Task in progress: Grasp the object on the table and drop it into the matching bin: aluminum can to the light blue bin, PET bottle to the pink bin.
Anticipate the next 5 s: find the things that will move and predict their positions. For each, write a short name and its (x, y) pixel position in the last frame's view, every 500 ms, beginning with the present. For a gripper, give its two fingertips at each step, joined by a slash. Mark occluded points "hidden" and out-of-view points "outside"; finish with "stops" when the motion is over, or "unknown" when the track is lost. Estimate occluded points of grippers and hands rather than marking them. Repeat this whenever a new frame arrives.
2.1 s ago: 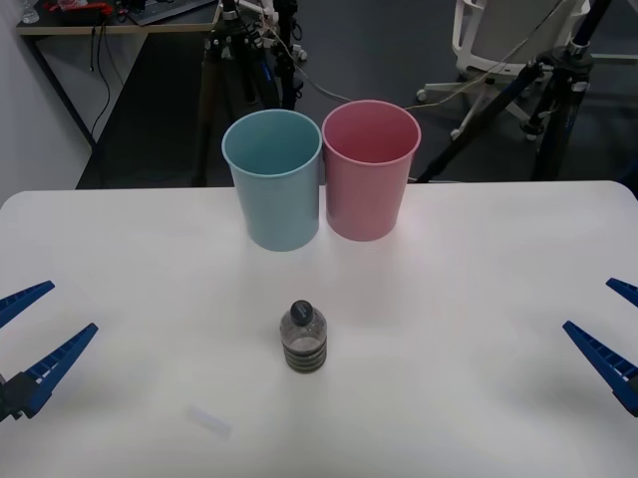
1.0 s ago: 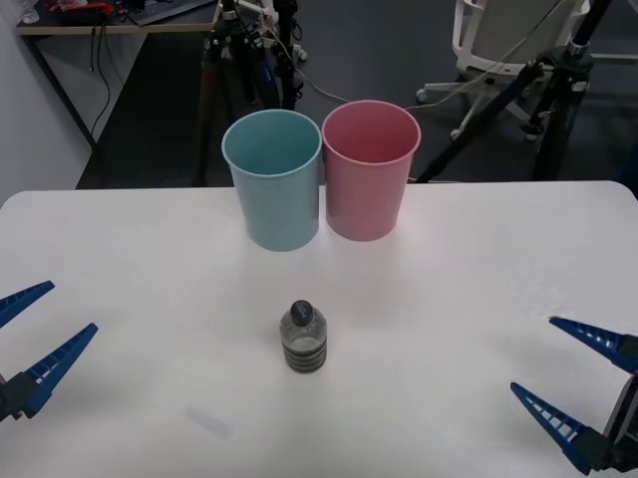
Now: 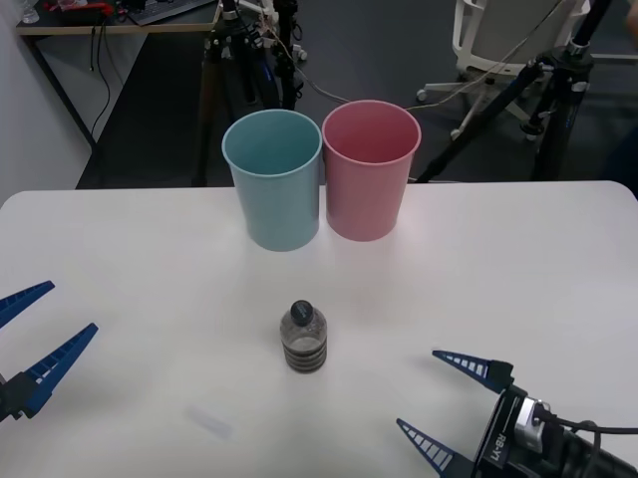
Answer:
PET bottle with black cap: (303, 338) (303, 338) (303, 338) (303, 338) (303, 338) (303, 338) (303, 338) (308, 333) (323, 332) (343, 332) (395, 320)
robot's right gripper: (405, 421)/(437, 357) (355, 410)/(392, 352) (323, 396)/(365, 342) (306, 379)/(351, 330) (293, 375)/(339, 326) (282, 364)/(329, 318) (269, 344)/(317, 303) (268, 334)/(314, 294) (290, 318)/(304, 306) (306, 318)/(320, 307) (373, 317)/(387, 306)

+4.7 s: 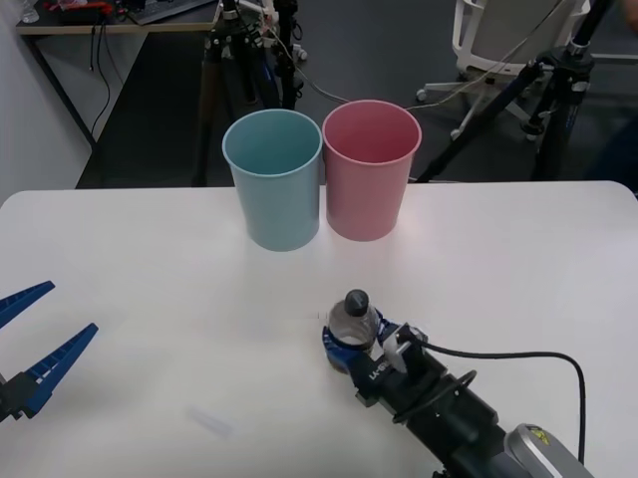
PET bottle with black cap: (352, 332) (433, 309) (496, 277) (517, 220) (499, 148) (466, 95) (426, 69) (394, 64) (385, 67) (378, 110) hidden
robot's right gripper: (329, 323)/(343, 312) (411, 304)/(426, 293) (473, 267)/(487, 257) (492, 211)/(507, 201) (470, 143)/(484, 134) (446, 84)/(461, 76) (399, 59)/(413, 53) (370, 61)/(384, 55) (365, 64)/(378, 58) (361, 65)/(381, 57) (345, 70)/(393, 50)

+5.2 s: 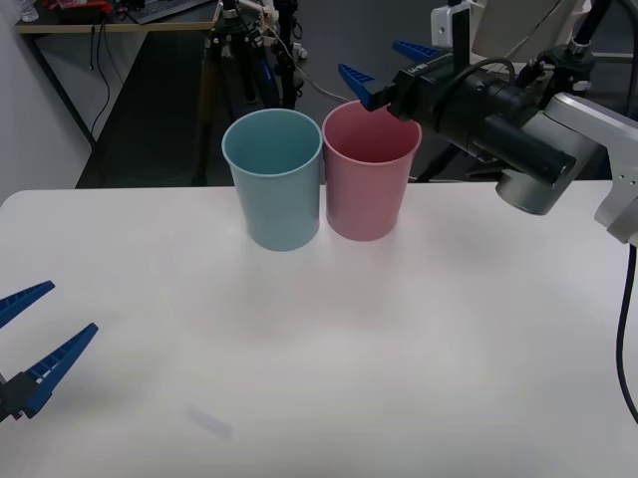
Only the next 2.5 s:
robot's right gripper: (344, 69)/(393, 50) (352, 67)/(401, 47) (401, 86)/(450, 62) (459, 144)/(510, 109) (504, 219)/(555, 175) (506, 283)/(557, 236)

